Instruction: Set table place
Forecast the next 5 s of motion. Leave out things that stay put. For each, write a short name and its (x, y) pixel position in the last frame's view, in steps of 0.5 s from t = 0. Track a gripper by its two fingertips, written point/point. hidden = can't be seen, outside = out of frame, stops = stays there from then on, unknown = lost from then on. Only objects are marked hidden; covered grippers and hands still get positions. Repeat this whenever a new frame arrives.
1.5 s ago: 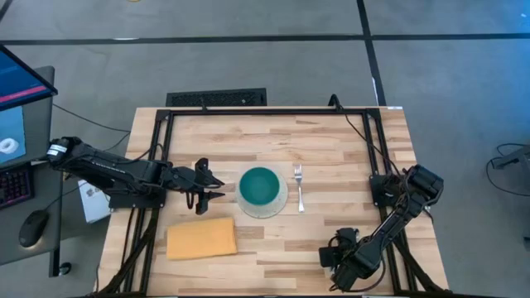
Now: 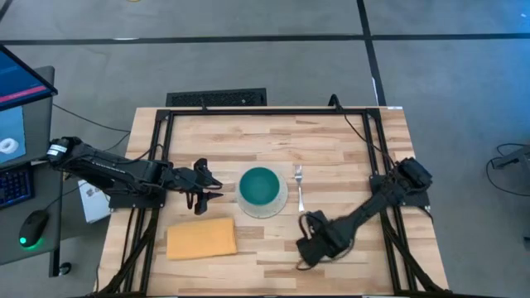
metal spoon: hidden (294, 216) (278, 202) (271, 201) (267, 201) (267, 198) (267, 197) (266, 195) stops
robot's left gripper: (223, 185)/(223, 194) (218, 186)/(219, 195) (218, 186)/(218, 195) (217, 186)/(217, 195) (217, 186)/(217, 195) (216, 186)/(216, 195) (215, 186)/(215, 195) (215, 186)/(214, 195) (214, 186)/(214, 195) (214, 181)/(214, 190) (209, 162)/(212, 171)
robot's right gripper: (320, 239)/(321, 238) (287, 208)/(289, 207) (275, 200)/(276, 199) (271, 197)/(272, 196) (263, 204)/(265, 204) (266, 198)/(268, 198) (267, 197)/(269, 196) (266, 197)/(269, 196) (265, 198)/(269, 197) (283, 173)/(287, 169) (305, 169)/(307, 163)

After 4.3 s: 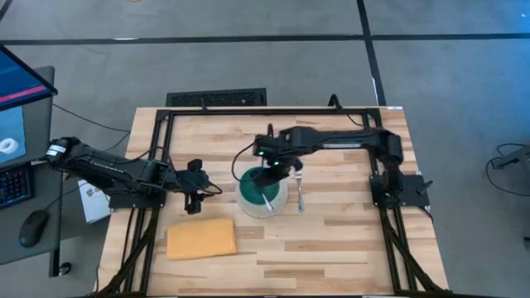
robot's left gripper: (214, 186)/(214, 195) (212, 170)/(214, 179) (208, 157)/(210, 167) (202, 149)/(206, 158) (196, 155)/(199, 164) (199, 158)/(201, 167) (199, 159)/(201, 168) (200, 173)/(199, 183) (204, 173)/(203, 183) stops
robot's right gripper: (267, 186)/(271, 185) (302, 158)/(305, 153) (300, 180)/(299, 174) (314, 173)/(313, 168) (323, 177)/(322, 171) (323, 175)/(323, 170) (327, 171)/(326, 166) (328, 174)/(327, 169) (327, 175)/(326, 170) (330, 170)/(330, 165) (331, 164)/(332, 159)

